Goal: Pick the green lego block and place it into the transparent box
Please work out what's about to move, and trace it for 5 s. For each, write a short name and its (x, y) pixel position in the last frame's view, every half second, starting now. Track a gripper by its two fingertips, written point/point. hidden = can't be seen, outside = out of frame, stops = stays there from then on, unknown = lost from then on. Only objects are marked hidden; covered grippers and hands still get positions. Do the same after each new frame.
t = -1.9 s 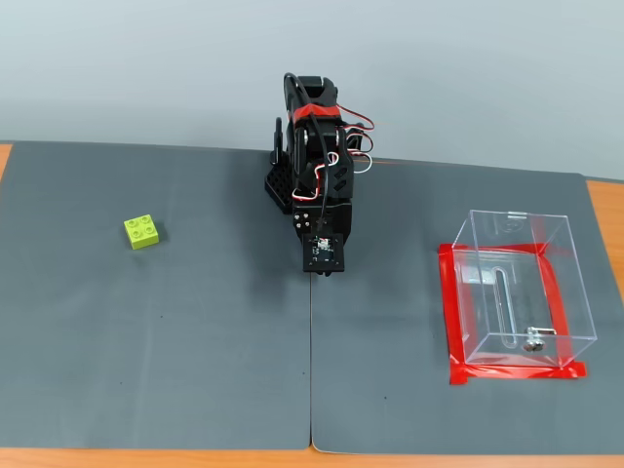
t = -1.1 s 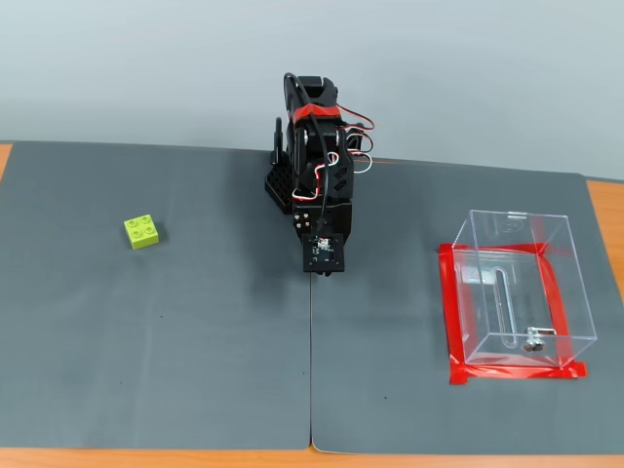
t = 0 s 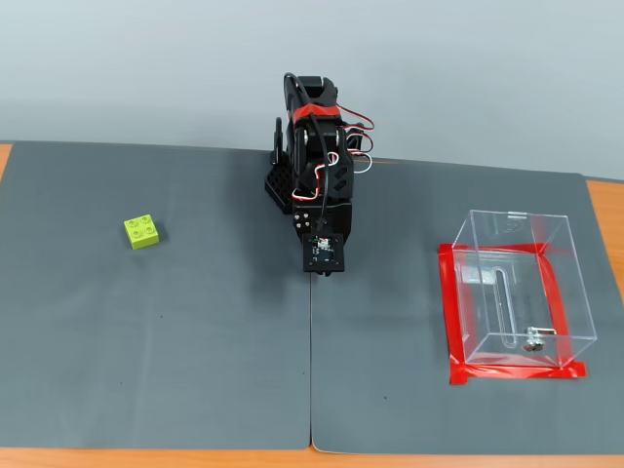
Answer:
gripper: (322, 275)/(322, 275) (322, 275)/(322, 275) (322, 275)/(322, 275) (322, 275)/(321, 275) (320, 273)/(319, 273) (262, 283)/(262, 283) (187, 251)/(187, 251) (142, 187)/(142, 187) (140, 199)/(140, 199) (136, 219)/(136, 219) (144, 226)/(138, 206)

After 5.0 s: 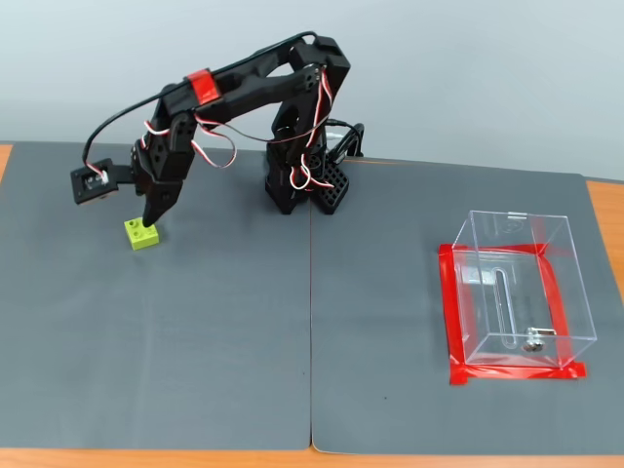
green lego block: (141, 232) (141, 232) (141, 232) (141, 232) (141, 232) (140, 232) (123, 218) (104, 191) (159, 228) (317, 272) (437, 252)
gripper: (144, 226)/(138, 206) (147, 237)/(140, 213) (152, 240)/(145, 217) (147, 247)/(140, 224) (151, 249)/(143, 226) (151, 249)/(146, 236) (122, 230)/(118, 217) (101, 203)/(95, 188) (171, 259)/(153, 248) (349, 291)/(326, 291) (483, 250)/(468, 260)

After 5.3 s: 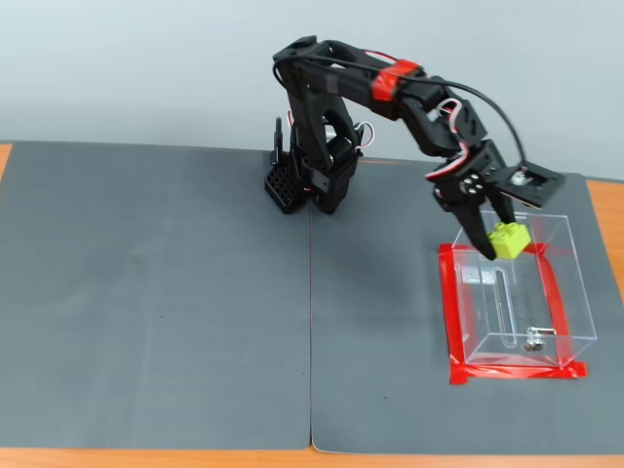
green lego block: (509, 240) (536, 241) (525, 262) (515, 283) (506, 299) stops
gripper: (513, 240)/(503, 252) (533, 238)/(526, 250) (541, 244)/(535, 257) (543, 241)/(535, 258) (498, 254)/(498, 254) (363, 237)/(363, 237) (319, 218)/(318, 218) (327, 255)/(327, 255) (324, 287)/(324, 287) (323, 275)/(322, 275) (321, 273)/(321, 273)

